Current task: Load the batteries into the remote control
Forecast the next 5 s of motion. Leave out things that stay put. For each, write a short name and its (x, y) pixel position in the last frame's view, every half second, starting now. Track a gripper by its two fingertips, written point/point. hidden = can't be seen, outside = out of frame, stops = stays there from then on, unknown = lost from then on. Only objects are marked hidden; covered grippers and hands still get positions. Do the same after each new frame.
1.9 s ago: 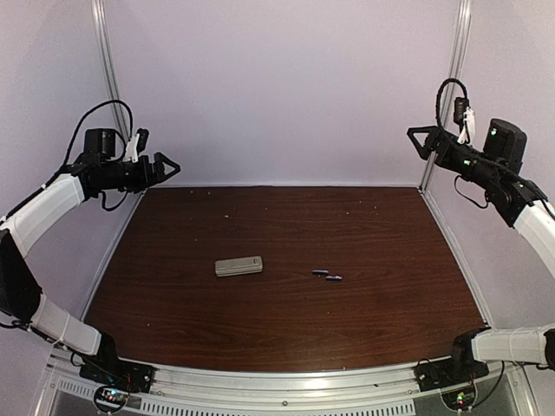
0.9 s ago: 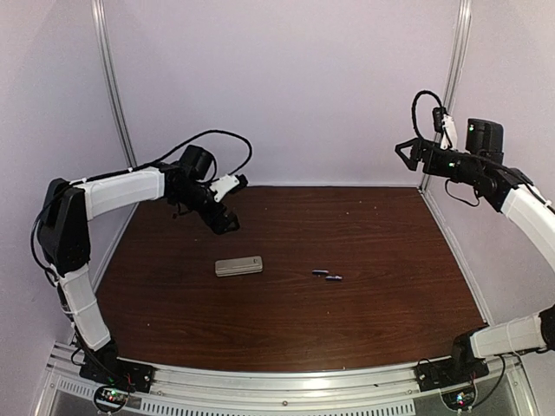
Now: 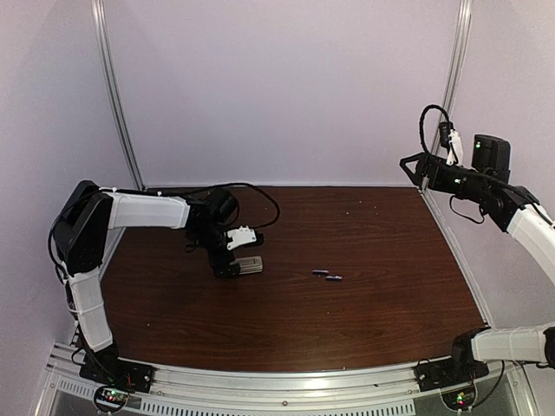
grey remote control: (238, 266) (240, 264) (247, 263) (262, 268) (263, 267) (269, 269) (277, 273) stops
grey battery cover: (248, 262) (249, 262) (257, 261) (271, 262) (273, 260) (279, 262) (287, 266) (290, 269) stops
robot's left gripper: (231, 250)/(237, 277) (224, 250)/(231, 272) (230, 257)/(234, 272) (246, 265)/(251, 279) (246, 268)/(253, 279) (260, 275)/(267, 287) (264, 273)/(272, 285) (260, 274)/(272, 291) stops
robot's right gripper: (400, 162)/(424, 168) (401, 162)/(425, 168) (388, 168)/(410, 175) (360, 188)/(382, 194) (313, 214)/(338, 220) (290, 225)/(315, 233) (290, 238)/(313, 246) (293, 241)/(316, 248) (289, 239)/(311, 244) (281, 254)/(304, 256) (278, 261)/(299, 263)

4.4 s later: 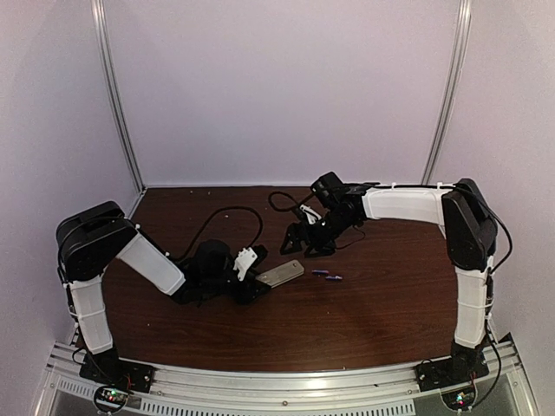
robot's right gripper: (282, 253)/(305, 256) (279, 261)/(301, 263) (274, 258)/(295, 260) (275, 262)/(296, 263) (273, 260)/(295, 263) (269, 248)/(290, 253) (265, 238)/(285, 245) (290, 256)/(309, 253) (289, 262)/(302, 260) (292, 256)/(300, 255) (294, 257)/(297, 256)

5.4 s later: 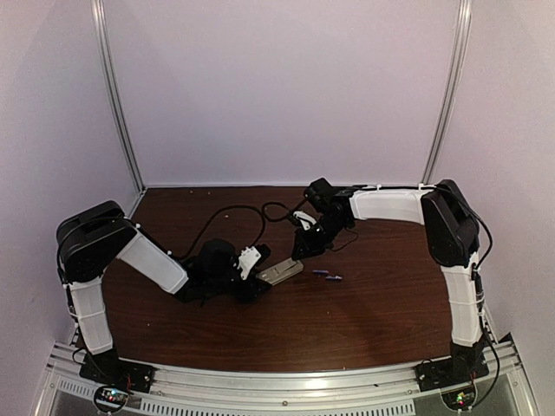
grey battery cover: (287, 265) (288, 263) (294, 256) (308, 248) (320, 251) stops
purple battery: (334, 278) (334, 278) (334, 278) (334, 278) (334, 278) (334, 278) (334, 278) (334, 278) (334, 278) (332, 278) (321, 272)
robot's left gripper: (260, 275)/(270, 287) (260, 275)/(270, 287) (260, 275)/(270, 286) (260, 275)/(270, 286) (260, 274)/(270, 286) (255, 273)/(268, 288) (246, 268)/(265, 289) (241, 260)/(263, 282) (237, 254)/(260, 276) (236, 253)/(260, 274) (231, 240)/(258, 259)
robot's right gripper: (294, 258)/(298, 257) (295, 257)/(295, 257) (301, 246)/(301, 246) (325, 237)/(325, 237) (332, 240)/(334, 240) (335, 242)/(349, 240) (328, 252)/(341, 243) (328, 266)/(339, 257) (331, 280)/(339, 271) (330, 281)/(336, 276) (323, 276)/(324, 274)

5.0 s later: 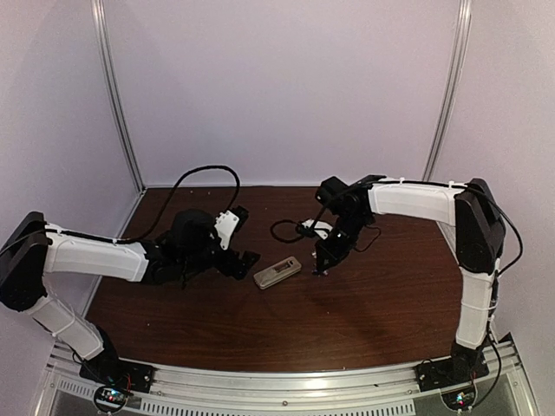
purple battery: (320, 271) (299, 209) (289, 193) (285, 200) (284, 201) (283, 203) (282, 206) (281, 210) (280, 212) (279, 214) (283, 222)
robot's left gripper: (233, 237)/(259, 257) (255, 200)/(280, 219) (268, 201)/(289, 217) (274, 196)/(291, 209) (283, 204)/(289, 209) (282, 207)/(284, 208) (279, 214)/(281, 215) (279, 214)/(280, 215) (278, 217)/(280, 219) (278, 220)/(280, 221) (266, 217)/(284, 231)
robot's right gripper: (320, 269)/(322, 268) (295, 207)/(297, 208) (287, 192)/(288, 193) (283, 200)/(284, 201) (283, 201)/(284, 202) (284, 201)/(286, 203) (282, 206)/(286, 210) stops

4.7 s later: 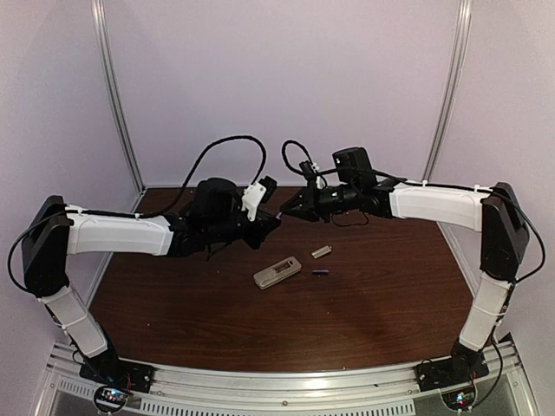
grey remote control: (277, 272) (277, 272) (277, 272) (280, 272) (282, 272) (281, 269) (280, 268) (280, 268) (281, 267) (282, 266) (277, 257)
purple battery: (279, 215) (286, 228) (292, 240) (294, 248) (294, 256) (292, 259) (288, 257) (287, 257) (287, 259) (286, 259) (291, 249)
robot's left gripper: (277, 221)/(279, 222) (254, 223)/(279, 242) (247, 260)/(268, 282) (260, 270)/(274, 293) (267, 272)/(275, 286) (265, 270)/(276, 282) (262, 268)/(276, 282) (264, 269)/(276, 280) (265, 269)/(277, 280) (267, 268)/(278, 278) (262, 261)/(274, 274)
robot's right gripper: (282, 209)/(283, 210) (289, 220)/(290, 221) (295, 235)/(297, 236) (297, 239)/(298, 240) (297, 250)/(299, 250) (294, 252)/(296, 253) (291, 249)/(293, 249) (290, 252)/(291, 252) (288, 254)/(290, 255) (288, 255)/(290, 255) (292, 249)/(294, 250)

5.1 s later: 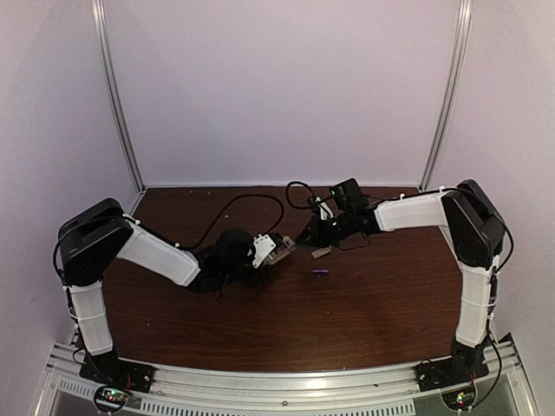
grey remote control: (276, 254) (277, 227) (283, 230) (283, 229) (283, 229) (284, 230) (284, 231) (284, 228) (284, 218) (285, 210) (285, 215)
purple battery: (292, 245) (293, 215) (289, 213) (291, 220) (291, 224) (289, 225) (289, 225) (290, 222) (290, 212) stops
robot's left gripper: (259, 253)/(271, 267) (259, 227)/(272, 240) (264, 231)/(277, 245) (263, 231)/(276, 245) (264, 232)/(277, 246) (265, 232)/(277, 247) (264, 231)/(277, 246) (264, 230)/(277, 245) (265, 224)/(278, 238) (264, 215)/(278, 229) (263, 218)/(278, 233)
robot's right gripper: (297, 241)/(299, 242) (298, 205)/(300, 206) (296, 204)/(297, 205) (298, 219)/(299, 220) (295, 216)/(297, 217) (293, 218)/(297, 220) (292, 216)/(299, 219) (294, 211)/(306, 214) (297, 200)/(301, 214) (301, 183)/(297, 200) (297, 193)/(294, 208)

